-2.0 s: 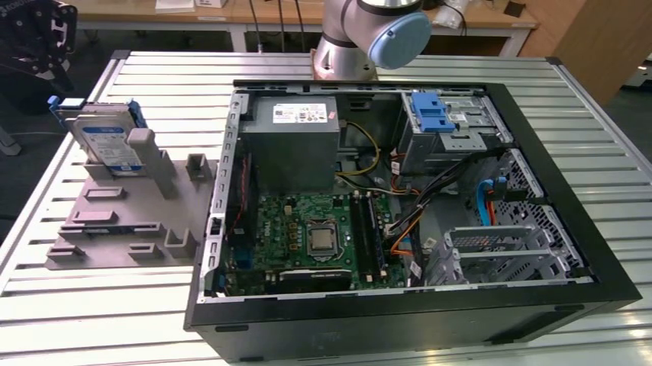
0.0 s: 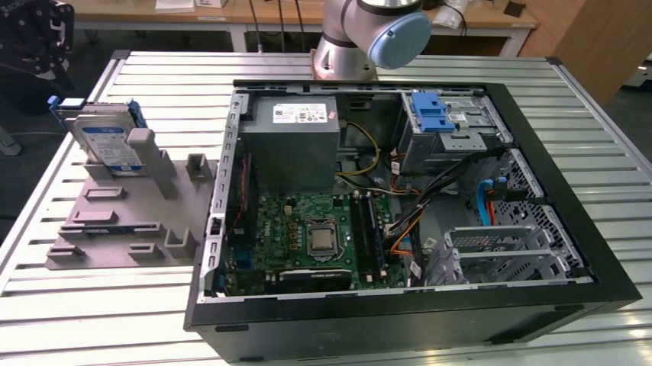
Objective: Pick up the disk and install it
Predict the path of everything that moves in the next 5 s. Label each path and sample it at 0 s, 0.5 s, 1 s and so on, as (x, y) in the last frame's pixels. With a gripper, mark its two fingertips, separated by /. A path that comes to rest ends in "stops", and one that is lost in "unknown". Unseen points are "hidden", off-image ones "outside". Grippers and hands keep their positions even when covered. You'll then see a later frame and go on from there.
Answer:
gripper: (68, 93)/(67, 94) (68, 93)/(67, 94) (68, 94)/(67, 94) (68, 94)/(67, 94) (68, 94)/(67, 94) (68, 94)/(67, 94) (67, 94)/(67, 94) (72, 91)/(62, 102) (77, 91)/(61, 110) (80, 94)/(63, 116) (80, 99)/(63, 121)

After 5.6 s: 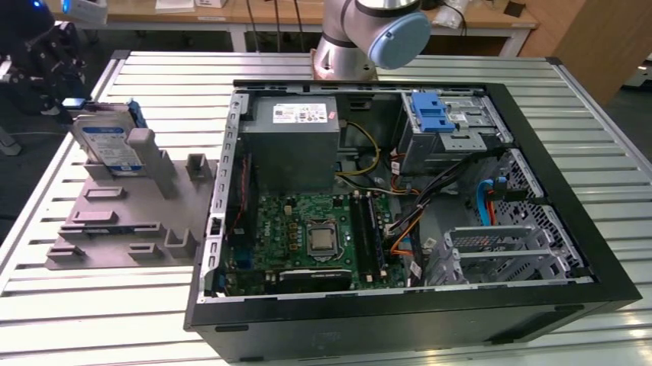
gripper: (85, 104)/(69, 126) (90, 109)/(74, 131) (91, 113)/(76, 136) (91, 117)/(78, 135) (91, 119)/(80, 135) stops

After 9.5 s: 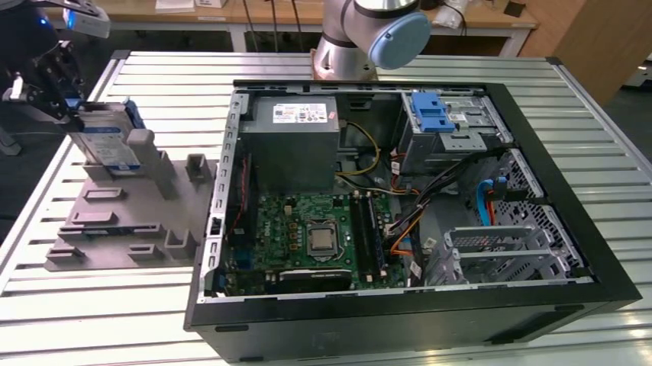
hard disk in blue caddy: (104, 136) (103, 135) (102, 133) (102, 132) (101, 130) (100, 129) (100, 128) (100, 127) stops
gripper: (85, 122)/(78, 134) (83, 120)/(76, 132) (82, 118)/(75, 130) (81, 116)/(74, 129) (80, 115)/(73, 127) (79, 113)/(71, 125) (78, 112)/(70, 124) (77, 110)/(69, 123) (76, 109)/(68, 121) stops

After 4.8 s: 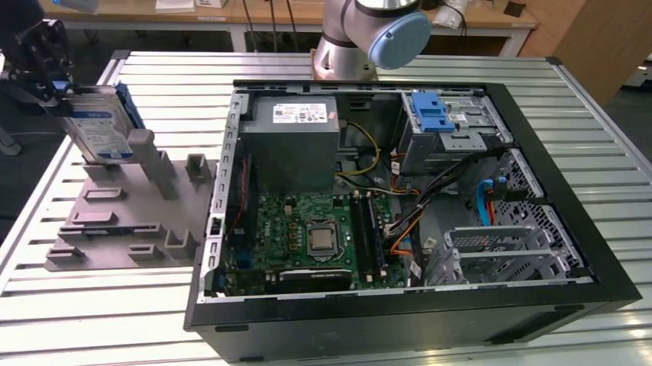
gripper: (74, 107)/(67, 119) (73, 105)/(66, 117) (72, 103)/(64, 116) (71, 102)/(63, 114) (70, 100)/(62, 112) (69, 99)/(61, 111) (69, 98)/(60, 110) (68, 97)/(60, 109) stops

